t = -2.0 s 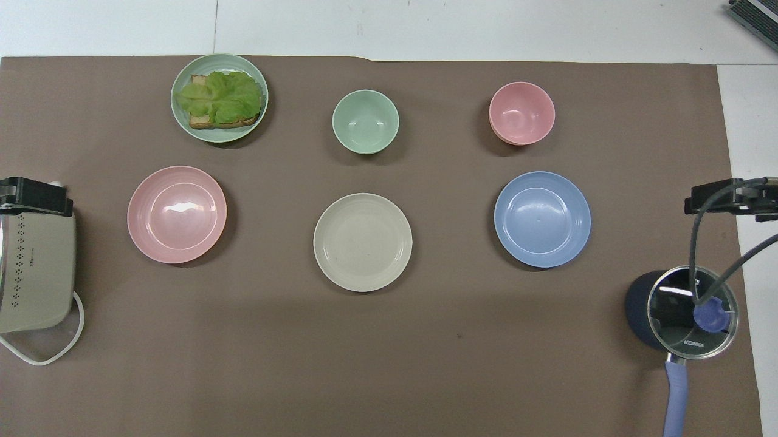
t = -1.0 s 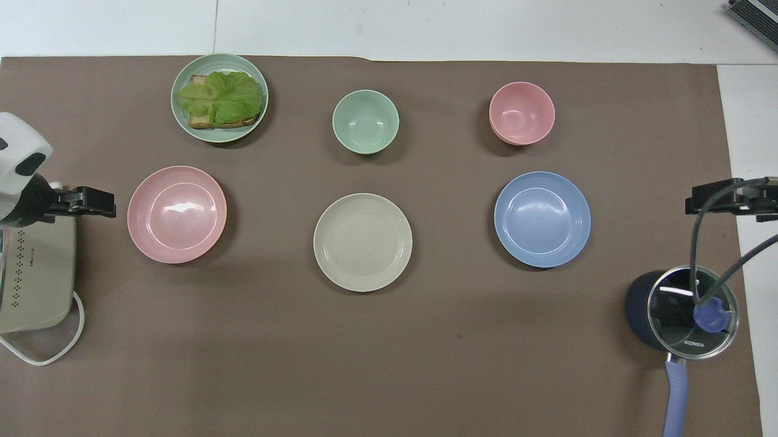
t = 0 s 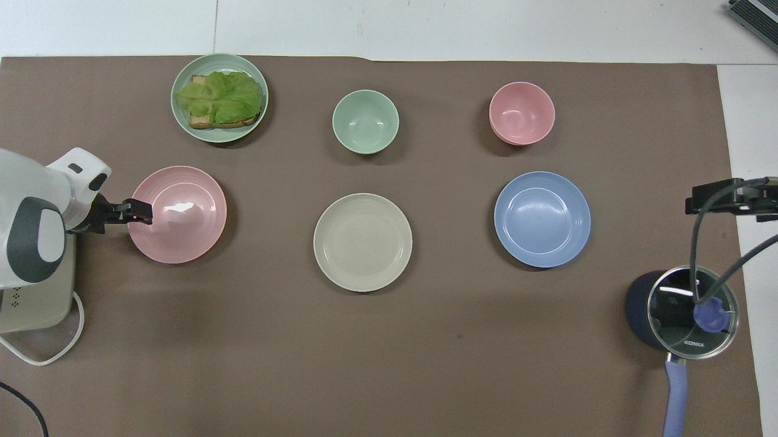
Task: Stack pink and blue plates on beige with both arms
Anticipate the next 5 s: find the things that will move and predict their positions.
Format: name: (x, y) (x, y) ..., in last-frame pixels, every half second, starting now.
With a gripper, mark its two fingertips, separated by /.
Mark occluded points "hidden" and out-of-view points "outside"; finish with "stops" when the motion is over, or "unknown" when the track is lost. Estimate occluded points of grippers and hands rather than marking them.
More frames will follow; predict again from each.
pink plate: (177, 215) (177, 215) (182, 219) (192, 200) (298, 202) (341, 225) (356, 231) (365, 230) (358, 228) (361, 237) (362, 240)
robot's left gripper: (144, 216)/(99, 225) (140, 223)/(117, 229) (129, 228)/(126, 229) (132, 215)/(130, 215) (246, 218)/(244, 219) (293, 241)/(292, 242) (309, 244)/(307, 245) (317, 242)/(315, 243) (312, 237)/(306, 240) (316, 228)/(277, 244) (171, 190)/(116, 203)

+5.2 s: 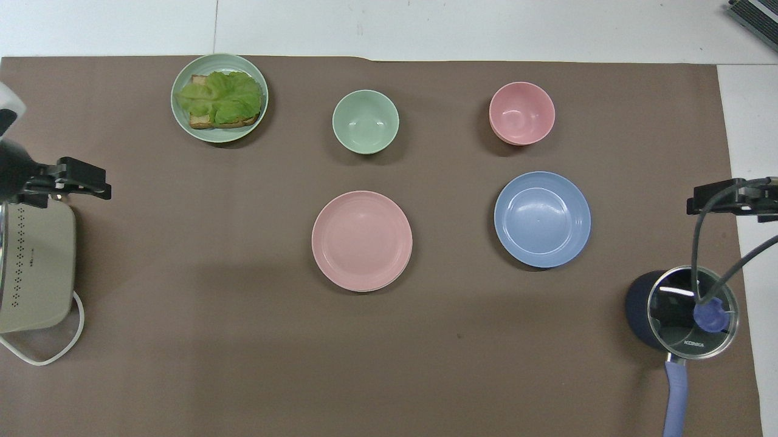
blue plate: (542, 218) (542, 218) (542, 218) (542, 218) (542, 218) (542, 218) (540, 222) (515, 231) (450, 237) (376, 238) (363, 242)
robot's left gripper: (104, 189)/(43, 198) (54, 188)/outside stops
robot's right gripper: (759, 214)/(693, 207) (759, 214)/(693, 207) (741, 201)/(678, 195) (642, 191)/(593, 189) (601, 203)/(561, 206) (591, 210)/(565, 213) (582, 213)/(578, 214) (604, 226)/(601, 226) (490, 235)/(488, 235) (424, 240)/(422, 240) (413, 242)/(410, 242)

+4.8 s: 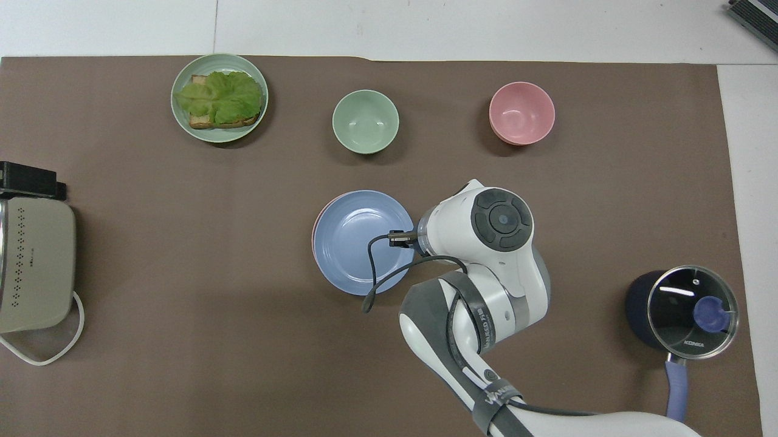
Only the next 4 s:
robot's right gripper: (414, 242)/(412, 242) (423, 240)/(402, 239) (490, 195)/(443, 192) (561, 169)/(507, 162) (652, 178)/(591, 169) (750, 201)/(681, 195) (768, 211)/(699, 206) stops

